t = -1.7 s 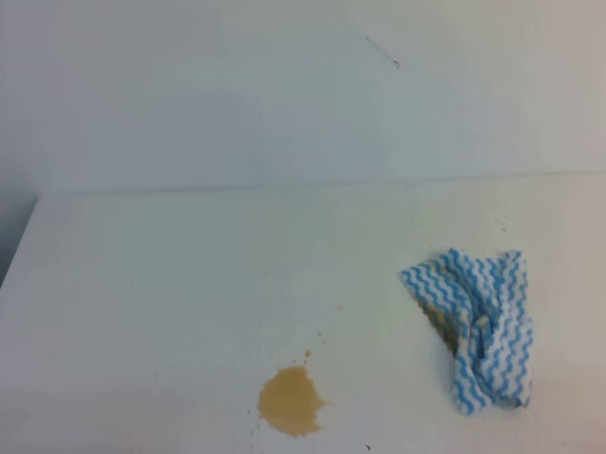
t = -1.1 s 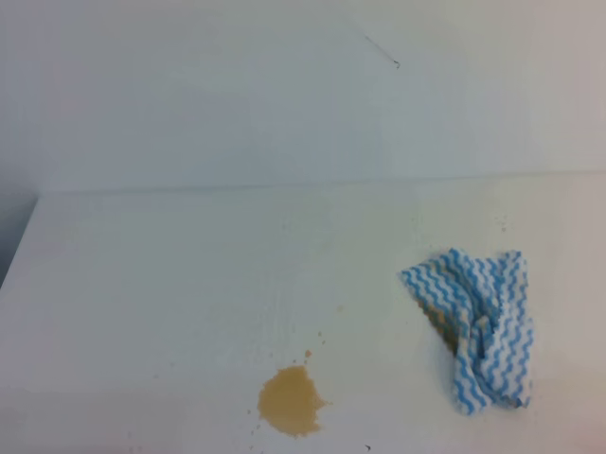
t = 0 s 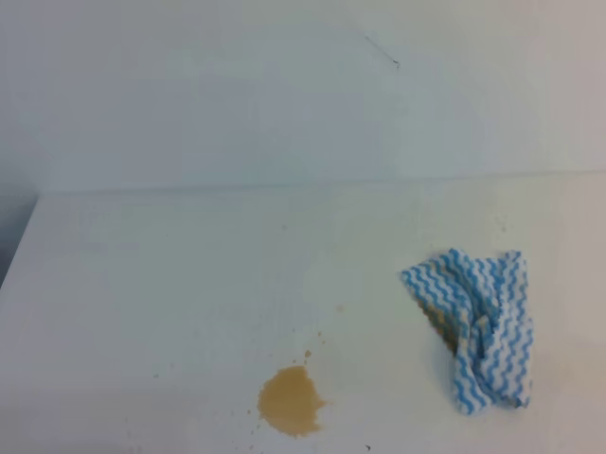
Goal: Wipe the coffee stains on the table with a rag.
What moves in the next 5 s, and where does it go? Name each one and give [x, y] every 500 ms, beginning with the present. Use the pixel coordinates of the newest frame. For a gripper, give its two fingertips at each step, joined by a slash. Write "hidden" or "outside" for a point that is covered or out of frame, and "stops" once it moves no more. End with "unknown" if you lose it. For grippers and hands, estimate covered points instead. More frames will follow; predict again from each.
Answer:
blue and white wavy-striped rag: [480, 325] [480, 325] [480, 325] [480, 325] [480, 325] [480, 325] [478, 328] [388, 369] [335, 396] [306, 410] [327, 381]
black robot gripper: outside outside outside [517, 288]/[509, 271] [501, 299]/[493, 283] [481, 311]/[472, 298] [474, 319]/[467, 307] [357, 384]/[347, 372] [300, 425]/[289, 413] [281, 440]/[270, 428] [320, 385]/[311, 374]

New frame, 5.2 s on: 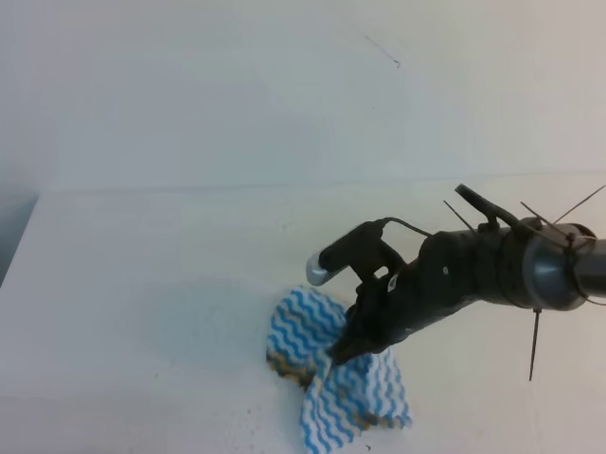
blue and white wavy-striped rag: [335, 370] [336, 371] [336, 372] [337, 373] [325, 374] [312, 376] [300, 377] [294, 380] [291, 382] [289, 384] [283, 373]
black robot gripper: [336, 363]/[328, 352] [325, 365]/[316, 353] [314, 366]/[305, 355] [303, 368]/[294, 357] [309, 350]/[300, 338] [315, 331]/[306, 320] [321, 313]/[312, 302] [316, 340]/[301, 329] [320, 404]/[304, 394] [310, 433]/[295, 423] [294, 405]/[282, 394]

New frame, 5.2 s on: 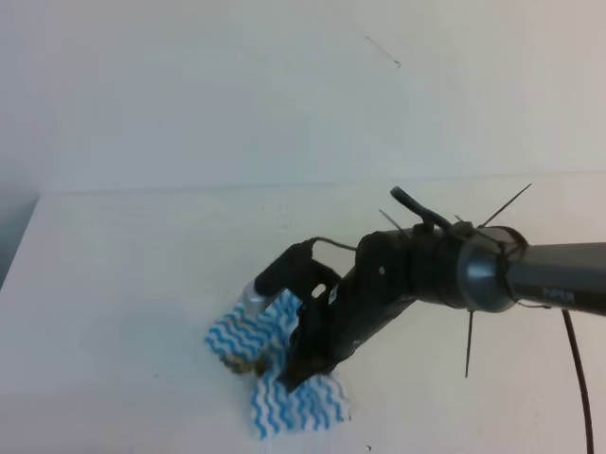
blue and white wavy-striped rag: [280, 364] [382, 279] [358, 297] [358, 297] [341, 306] [282, 358] [364, 328] [425, 310] [391, 337] stops
black robot gripper: [289, 390]/[278, 378] [388, 285]/[383, 273] [246, 330]/[237, 317] [329, 264]/[320, 252] [314, 300]/[305, 288] [253, 372]/[242, 361] [361, 322]/[352, 311] [430, 303]/[422, 291] [391, 336]/[378, 320] [389, 324]/[366, 299] outside

